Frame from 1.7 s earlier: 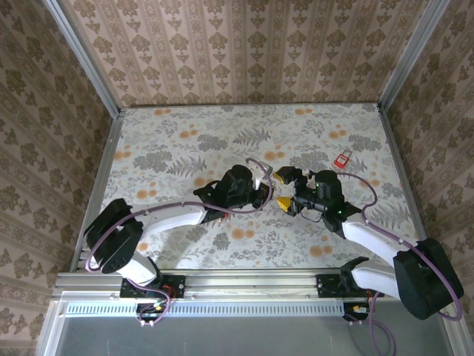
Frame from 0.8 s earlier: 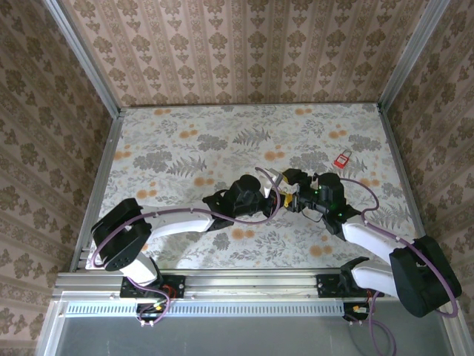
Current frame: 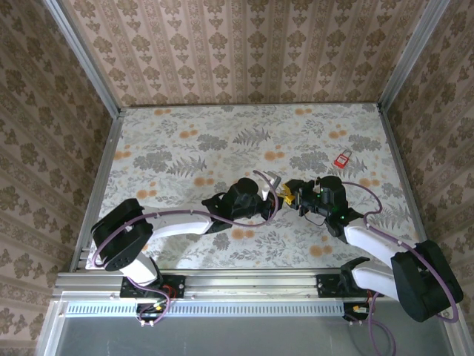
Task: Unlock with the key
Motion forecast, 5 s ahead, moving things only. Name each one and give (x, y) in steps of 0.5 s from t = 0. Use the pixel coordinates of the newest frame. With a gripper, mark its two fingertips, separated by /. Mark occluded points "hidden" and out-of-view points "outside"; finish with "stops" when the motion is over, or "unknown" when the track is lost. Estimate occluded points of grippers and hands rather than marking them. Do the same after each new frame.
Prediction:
small silver key: (282, 195) (282, 196) (281, 191) (281, 184) (280, 183) (278, 183) (278, 183) (276, 184) (268, 195) (264, 197) (261, 196)
robot's left gripper: (284, 198)/(284, 199) (278, 203)/(278, 203) (265, 187)/(276, 188) (273, 184)/(278, 182) (278, 184)/(280, 182) (279, 188)/(280, 187) (279, 187)/(279, 187) (275, 190)/(275, 190) (265, 202)/(265, 202) (260, 204)/(260, 204) (255, 202)/(255, 202)
robot's right gripper: (283, 185)/(283, 191) (284, 189)/(284, 189) (287, 173)/(287, 173) (282, 172)/(282, 172) (278, 173)/(278, 173) (278, 172)/(278, 172) (278, 171)/(278, 171) (283, 167)/(292, 181) (313, 164)/(336, 178) (336, 159)/(358, 169) (336, 156)/(350, 163)

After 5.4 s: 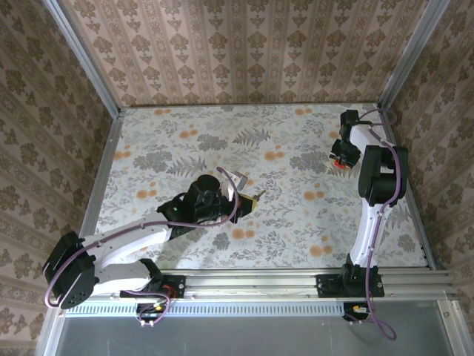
red padlock: (342, 159) (323, 148) (288, 144) (279, 164) (278, 167) (278, 167) (278, 168) (276, 166) (274, 167) stops
small silver key: (258, 196) (263, 194) (269, 189) (269, 184) (268, 185) (268, 185) (267, 186) (267, 185) (265, 185) stops
robot's left gripper: (255, 203)/(255, 203) (258, 202)/(258, 202) (268, 194)/(268, 194) (266, 192)/(266, 192) (265, 192)/(265, 192) (265, 192)/(265, 192) (266, 192)/(266, 192) (265, 191)/(265, 191) (263, 191)/(263, 191) stops
robot's right gripper: (337, 160)/(346, 164) (327, 162)/(334, 167) (276, 148)/(282, 153) (274, 165)/(281, 170) (273, 169)/(280, 175) (272, 169)/(279, 175) (272, 170)/(279, 175) (270, 168)/(276, 173) (267, 169)/(274, 173) stops

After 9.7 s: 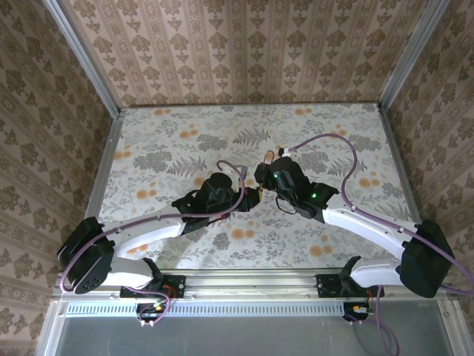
red padlock: (265, 167) (264, 168) (266, 170) (266, 174) (265, 176) (266, 177) (265, 177) (266, 177) (264, 176) (264, 177) (263, 183)
robot's right gripper: (260, 169)/(268, 172) (259, 170)/(268, 172) (259, 172)/(267, 175) (261, 177)/(268, 182) (260, 179)/(268, 183) (261, 179)/(268, 183) (258, 180)/(265, 184) (260, 181)/(267, 184) (255, 181)/(264, 183) (255, 183)/(264, 186) (256, 190)/(264, 193)

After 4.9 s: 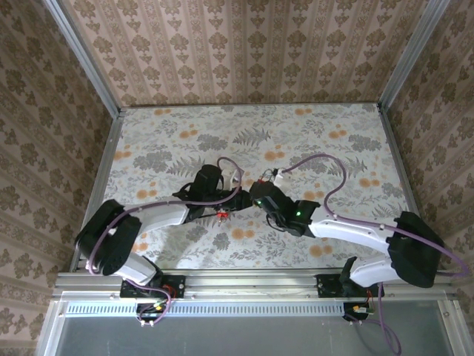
red padlock: (262, 182) (264, 187) (267, 192) (267, 194) (268, 201) (270, 205) (271, 207) stops
robot's left gripper: (256, 201)/(256, 201) (258, 203)/(258, 203) (256, 211)/(256, 211) (248, 203)/(248, 203) (251, 210)/(251, 210) (254, 216)/(254, 216) (259, 215)/(259, 215) (259, 216)/(259, 216) (260, 216)/(260, 216) (262, 217)/(262, 217) (265, 220)/(265, 220)
robot's right gripper: (255, 187)/(263, 191) (257, 192)/(265, 196) (256, 198)/(263, 203) (253, 197)/(259, 202) (255, 202)/(261, 207) (257, 207)/(266, 213) (261, 210)/(274, 220) (268, 205)/(284, 218) (268, 205)/(284, 217) (266, 201)/(279, 214) (269, 205)/(275, 211)

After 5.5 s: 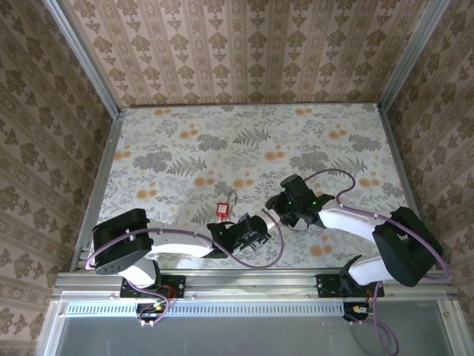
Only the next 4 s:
robot's left gripper: (265, 222)/(265, 222) (250, 207)/(264, 223) (251, 214)/(266, 220) (257, 216)/(269, 216) (261, 216)/(273, 219) (260, 211)/(274, 224) (261, 210)/(271, 229) (262, 206)/(272, 223) (261, 206)/(270, 220)

